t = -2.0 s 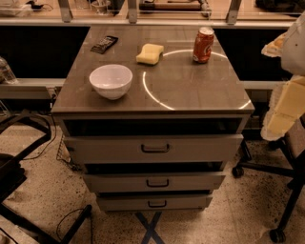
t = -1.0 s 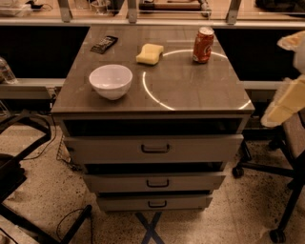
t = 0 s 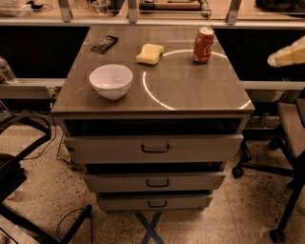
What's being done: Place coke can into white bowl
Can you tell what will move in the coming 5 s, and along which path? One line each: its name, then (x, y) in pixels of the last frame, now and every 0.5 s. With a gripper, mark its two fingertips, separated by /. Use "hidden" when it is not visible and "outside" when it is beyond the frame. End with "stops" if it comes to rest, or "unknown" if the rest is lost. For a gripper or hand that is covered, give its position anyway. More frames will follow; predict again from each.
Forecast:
red coke can: (203, 45) (203, 45) (203, 45) (203, 45) (203, 45) (203, 45) (203, 45) (204, 45) (204, 45) (201, 44) (198, 35)
robot gripper with yellow fingers: (270, 61)/(303, 41) (265, 54)/(300, 33) (259, 47)/(296, 25) (232, 34)/(266, 15) (209, 28)/(237, 11) (200, 33)/(224, 20) (192, 41)/(211, 28) (191, 42)/(206, 30) (193, 40)/(202, 32) (191, 39)/(199, 31) (187, 29)/(195, 21)

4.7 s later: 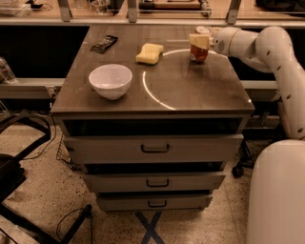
red coke can: (201, 44) (197, 30) (193, 16) (178, 25) (159, 38) (142, 45) (127, 49) (116, 54) (114, 59) (112, 61) (111, 62)
robot gripper with yellow fingers: (190, 39)/(198, 31) (185, 24)/(193, 16) (180, 10)/(189, 2) (163, 19)/(173, 8) (144, 33)/(154, 20) (127, 41)/(137, 27) (111, 45)/(122, 31) (100, 50)/(111, 36) (98, 56)/(108, 42) (97, 59)/(107, 45) (96, 59)/(105, 46)

